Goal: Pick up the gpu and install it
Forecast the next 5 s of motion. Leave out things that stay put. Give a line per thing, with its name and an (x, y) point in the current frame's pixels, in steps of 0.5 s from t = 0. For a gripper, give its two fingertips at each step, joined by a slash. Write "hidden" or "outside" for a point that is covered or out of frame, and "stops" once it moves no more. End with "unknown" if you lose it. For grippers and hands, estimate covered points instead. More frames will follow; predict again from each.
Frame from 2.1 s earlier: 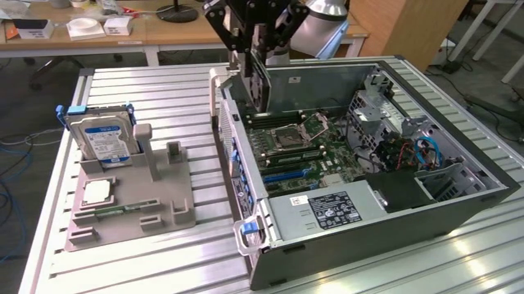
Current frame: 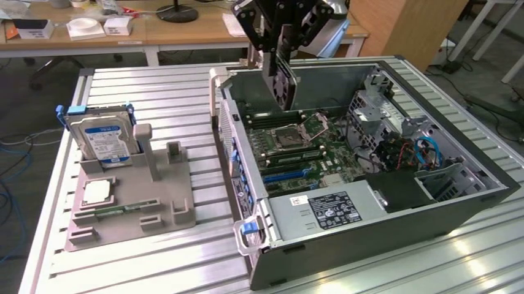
graphics card: (274, 73) (279, 73) (283, 73) (287, 73) (292, 72) (297, 72) (303, 72) (308, 72) (314, 72) (320, 72) (324, 72)
gripper: (279, 74)/(269, 76) (284, 74)/(274, 75) (288, 74)/(278, 75) (290, 74)/(280, 75) (294, 75)/(284, 76) (304, 75)/(295, 76) (309, 75)/(299, 76) (313, 75)/(304, 75) (319, 74)/(310, 75) (324, 74)/(314, 75) (327, 74)/(318, 75)

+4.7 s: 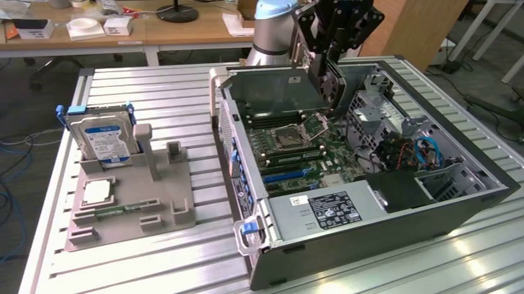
graphics card: (322, 72) (325, 72) (328, 72) (330, 72) stops
gripper: (325, 74)/(316, 75) (329, 74)/(320, 75) (332, 74)/(323, 75) (335, 74)/(326, 75) (339, 74)/(330, 75) stops

